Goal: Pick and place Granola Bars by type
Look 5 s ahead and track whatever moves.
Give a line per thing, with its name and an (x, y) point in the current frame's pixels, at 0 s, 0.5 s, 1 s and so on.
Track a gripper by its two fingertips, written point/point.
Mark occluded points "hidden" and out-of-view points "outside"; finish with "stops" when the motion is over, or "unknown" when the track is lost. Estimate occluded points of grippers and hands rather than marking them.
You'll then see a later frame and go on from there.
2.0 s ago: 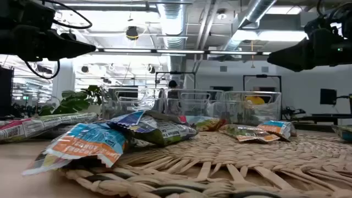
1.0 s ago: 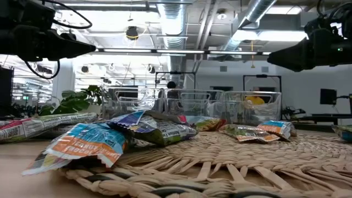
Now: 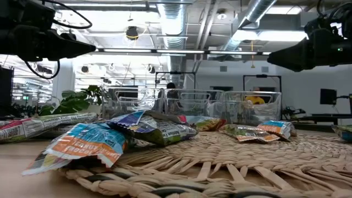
robot's left gripper: (95, 49)/(91, 50) (94, 54)/(91, 43) (92, 54)/(90, 41) (87, 54)/(87, 48) (91, 58)/(87, 55) (62, 75)/(54, 72) outside outside outside outside outside

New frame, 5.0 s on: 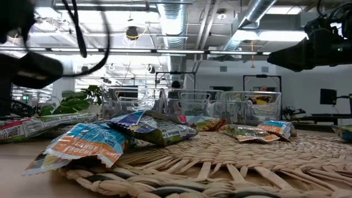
orange granola bar: hidden hidden hidden (197, 11) (179, 56) (178, 65) (180, 69) (182, 73) (184, 75) (185, 75) hidden
robot's left gripper: outside outside outside (206, 5)/outside (181, 54)/(183, 51) (182, 61)/(183, 59) (184, 67)/(185, 68) (182, 67)/(184, 69) (182, 65)/(186, 66) stops

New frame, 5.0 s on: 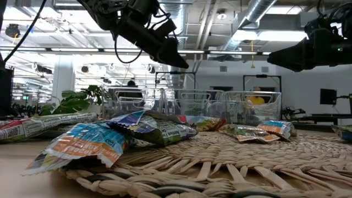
red and teal granola bar: (42, 126) (42, 126) (42, 126) (42, 126) (42, 126) (43, 125) (46, 124) (48, 123) (87, 92) (151, 41) (168, 41)
robot's left gripper: (183, 66)/(188, 67) (190, 66)/(194, 62) (166, 76)/(163, 67) (86, 95)/(74, 83) (55, 103)/(48, 96) (60, 102)/(55, 97) (64, 123)/(56, 124) (66, 123)/(61, 123) (73, 116)/(72, 115) (163, 48)/(164, 42) outside

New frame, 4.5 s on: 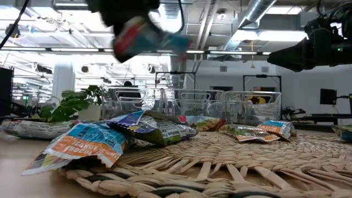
red and teal granola bar: (151, 41) (168, 41) (186, 42) (162, 73) (130, 91) (133, 97) hidden hidden hidden hidden hidden
robot's left gripper: (163, 48)/(164, 42) outside (199, 34)/(200, 30) (165, 76)/(166, 76) (135, 87)/(136, 87) (135, 87)/(137, 88) (138, 86)/(142, 87) (135, 66)/(138, 65) (100, 75)/(103, 70) (77, 99)/(79, 97) (84, 112)/(83, 113)

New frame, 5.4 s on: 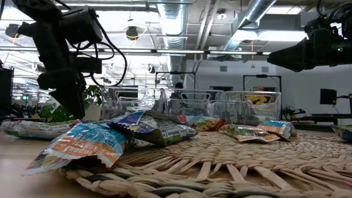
green and white granola bar: (97, 125) (97, 125) (97, 125) (97, 124) (101, 118) (119, 103) (145, 74) (168, 36) (208, 36) (232, 50) (243, 69)
robot's left gripper: (83, 116)/(81, 119) (82, 119)/(81, 122) (79, 122)/(79, 123) (75, 124)/(74, 124) (85, 117)/(85, 117) (106, 102)/(106, 101) (139, 77)/(139, 77) (160, 43)/(160, 42) (197, 42)/(198, 42) (221, 54)/(222, 54) (231, 69)/(232, 69)

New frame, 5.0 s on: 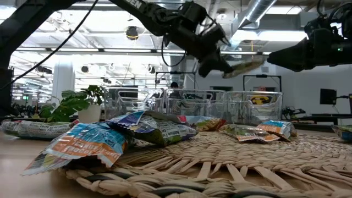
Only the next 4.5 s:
green and white granola bar: (243, 69) (243, 121) (244, 125) stops
red and teal granola bar: (201, 123) (201, 123) (201, 123) (201, 123) (201, 123) (201, 123) (200, 123) (200, 123) (199, 124) (210, 103)
robot's left gripper: (231, 69)/(232, 69) (227, 73)/(228, 75) (225, 69)/(229, 72) (216, 55)/(219, 53) (192, 44)/(194, 34) (167, 53)/(167, 44) (176, 89)/(178, 85) (179, 119)/(181, 121) (177, 122)/(178, 124) (194, 103)/(194, 103)

